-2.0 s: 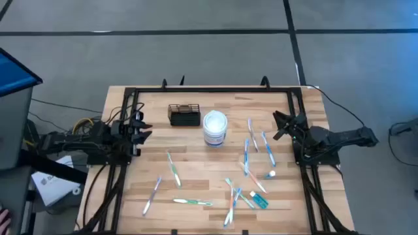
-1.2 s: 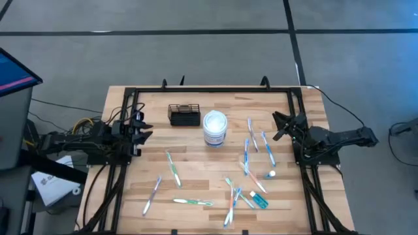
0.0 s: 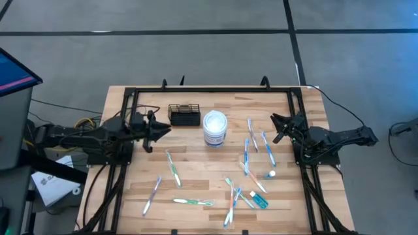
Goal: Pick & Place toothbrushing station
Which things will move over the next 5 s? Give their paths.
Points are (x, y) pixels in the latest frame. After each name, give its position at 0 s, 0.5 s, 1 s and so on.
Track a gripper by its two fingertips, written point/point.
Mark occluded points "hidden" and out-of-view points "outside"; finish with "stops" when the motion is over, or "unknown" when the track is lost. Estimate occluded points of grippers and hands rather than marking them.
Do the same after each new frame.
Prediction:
robot's left gripper: (173, 126)/(172, 129) (177, 147)/(176, 147) (176, 162)/(176, 162) (171, 169)/(171, 169) (165, 162)/(166, 162) (161, 162)/(166, 163) (161, 163)/(167, 164) (164, 160)/(170, 160) (164, 162)/(170, 162) (166, 161)/(172, 161) (167, 160)/(170, 160)

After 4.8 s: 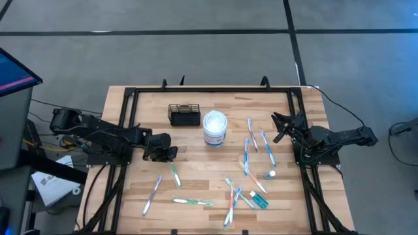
green and white toothbrush: (174, 169) (174, 166) (170, 164) (174, 153) (181, 140) (184, 124) (187, 112) (190, 102) stops
robot's left gripper: (166, 161)/(171, 160) (169, 155)/(171, 155) (171, 153)/(171, 153) (176, 145)/(176, 145) (183, 133)/(183, 133) (185, 117)/(185, 117) (186, 102)/(186, 103) (188, 94)/(188, 94) (190, 93)/(190, 93) (193, 94)/(193, 95) (192, 97)/(192, 97)

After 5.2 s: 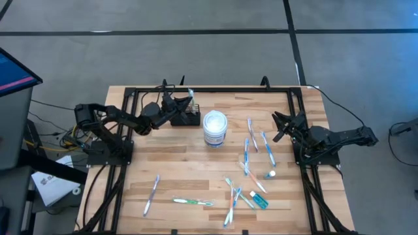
robot's left gripper: (192, 97)/(192, 97) (194, 99)/(194, 100) (194, 102)/(194, 102) (194, 101)/(195, 102) (192, 98)/(195, 101) (189, 104)/(192, 108) (192, 128)/(193, 132) (192, 155)/(191, 159) (198, 180)/(196, 185) (200, 194)/(199, 198) (200, 198)/(199, 202)

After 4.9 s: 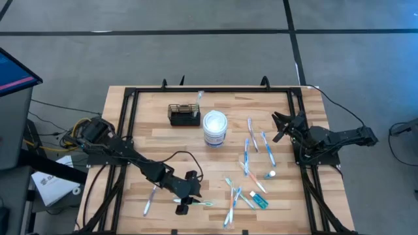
green and white toothbrush: (193, 202) (193, 202) (193, 202) (193, 202) (193, 201) (194, 200) (194, 195) (192, 185) (190, 176) (185, 165) (177, 152)
robot's left gripper: (200, 197)/(199, 202) (201, 196)/(200, 201) (201, 197)/(200, 201) (202, 197)/(200, 205) (203, 197)/(202, 205) (203, 199)/(203, 201) (205, 199)/(205, 199) (206, 188)/(206, 188) (199, 175)/(199, 175) (193, 162)/(193, 162) (184, 146)/(184, 146)

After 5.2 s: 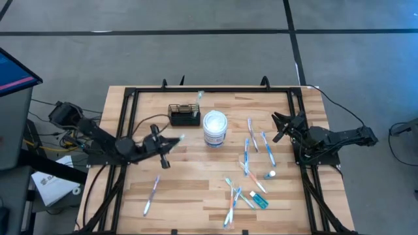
green and white toothbrush: (174, 145) (169, 128) (168, 112) (167, 104) (168, 97) (172, 96) (175, 96) (176, 97) (177, 99) stops
robot's left gripper: (180, 138)/(180, 138) (173, 117)/(173, 117) (168, 102)/(168, 102) (167, 95)/(167, 95) (170, 88)/(170, 88) (173, 88)/(173, 88) (177, 88)/(177, 88) (178, 89)/(178, 89) (180, 93)/(180, 93) stops

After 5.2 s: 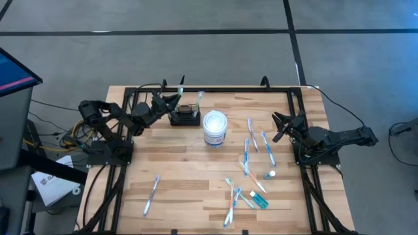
robot's left gripper: (180, 95)/(181, 96) (177, 92)/(180, 94) (172, 96)/(174, 99) (169, 99)/(171, 102) (176, 113)/(177, 115) (181, 133)/(181, 133) (170, 155)/(170, 155) (157, 181)/(157, 181) (157, 187)/(157, 187) (153, 187)/(154, 188) (151, 184)/(155, 188)

